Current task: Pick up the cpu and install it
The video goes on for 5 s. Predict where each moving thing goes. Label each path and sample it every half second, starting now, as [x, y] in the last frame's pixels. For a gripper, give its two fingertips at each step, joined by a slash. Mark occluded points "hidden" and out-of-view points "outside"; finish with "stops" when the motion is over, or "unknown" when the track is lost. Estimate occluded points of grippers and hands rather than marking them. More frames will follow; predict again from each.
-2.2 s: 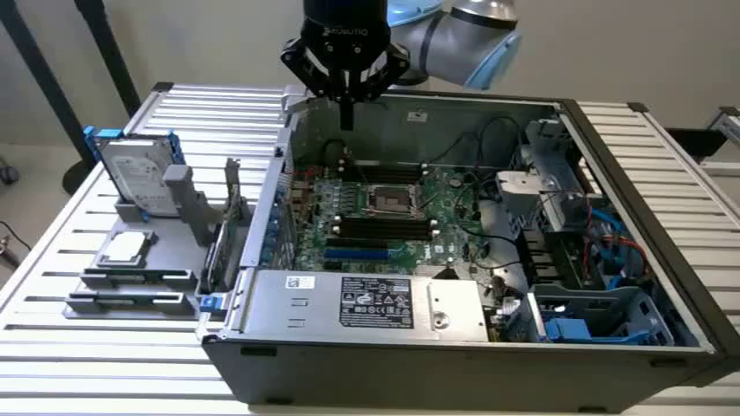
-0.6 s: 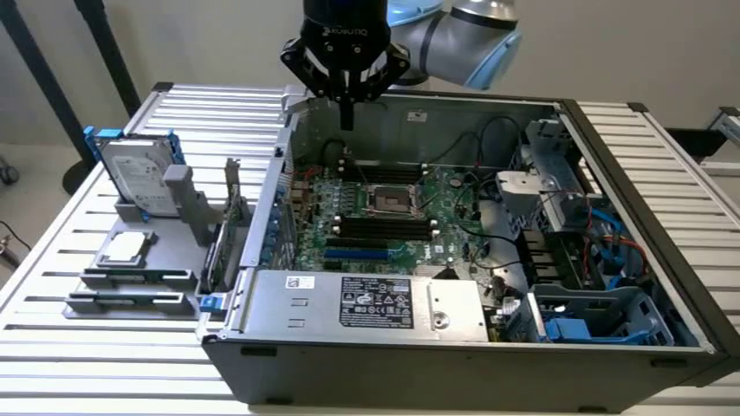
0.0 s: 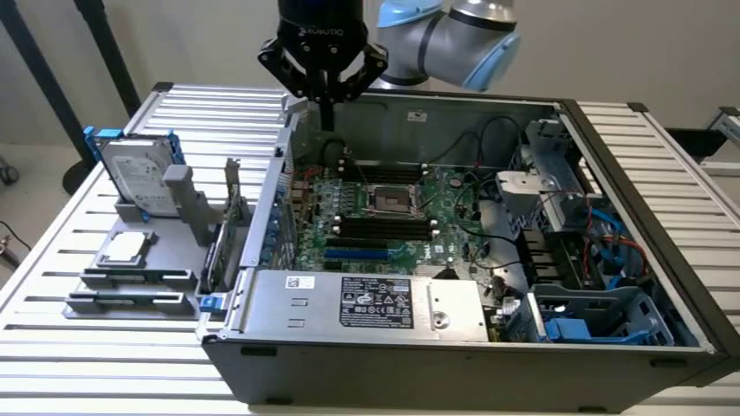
gripper: [331, 128]/[331, 128] [311, 129]/[311, 129] [291, 130]/[291, 130] [272, 133]/[271, 133] [253, 134]/[252, 134] [233, 135]/[233, 135] [214, 136]/[213, 136] [195, 137]/[194, 137] [176, 138]/[175, 138] [157, 140]/[157, 140] [139, 143]/[139, 143]

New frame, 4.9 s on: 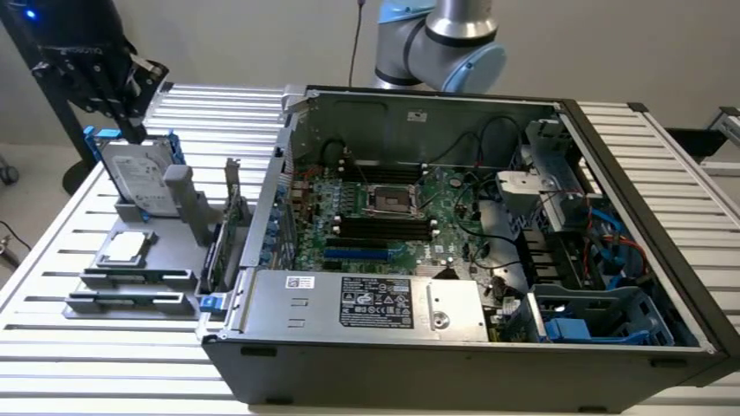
gripper: [143, 142]/[142, 142] [125, 145]/[124, 145] [107, 147]/[107, 147] [92, 149]/[91, 149] [86, 150]/[85, 150] [85, 150]/[85, 150] [85, 150]/[85, 150] [85, 150]/[85, 150] [88, 151]/[82, 150] [98, 151]/[71, 150] [106, 155]/[69, 154]

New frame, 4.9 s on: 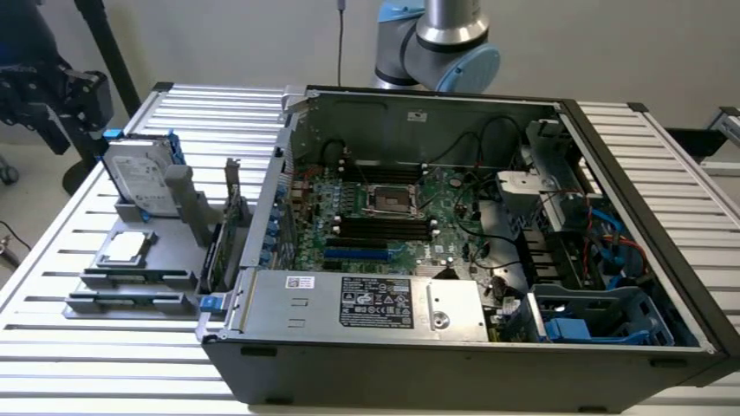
gripper: [105, 154]/[69, 153] [109, 160]/[73, 159] [113, 165]/[78, 165] [118, 171]/[81, 170] [124, 175]/[83, 176] [127, 181]/[86, 182] [129, 187]/[89, 188] [132, 194]/[91, 194] [134, 200]/[94, 201] [136, 205]/[96, 206] [137, 211]/[98, 213]

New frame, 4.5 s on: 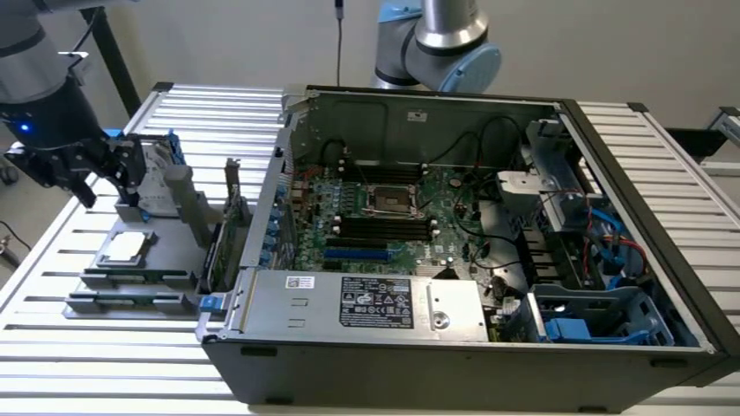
gripper: [136, 205]/[96, 206] [137, 211]/[98, 213] [139, 217]/[100, 218] [141, 223]/[102, 224] [141, 228]/[103, 230] [141, 233]/[103, 235] [141, 236]/[103, 238] stops

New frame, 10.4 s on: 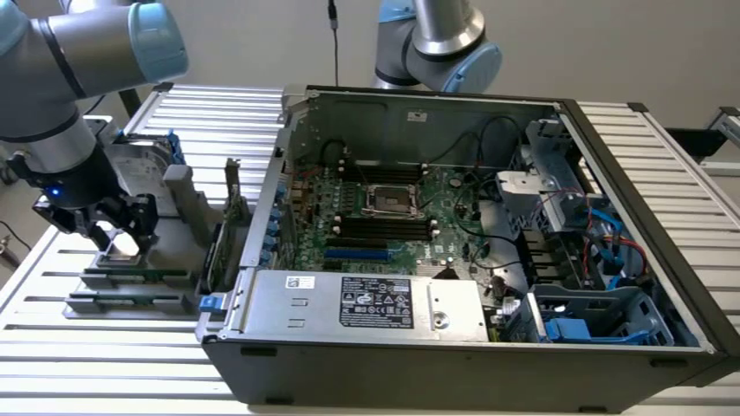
square silver CPU: [125, 247] [125, 247] [125, 247] [125, 247] [125, 247] [125, 247] [123, 244] [119, 236] [115, 228] [111, 220] [105, 209]
gripper: [146, 250]/[110, 250] [146, 250]/[110, 249] [146, 250]/[110, 249] [146, 250]/[110, 249] [144, 250]/[113, 250] [144, 250]/[113, 250] [144, 250]/[113, 250] [142, 246]/[110, 245] [136, 237]/[104, 237] [131, 227]/[97, 226] [127, 215]/[92, 214]

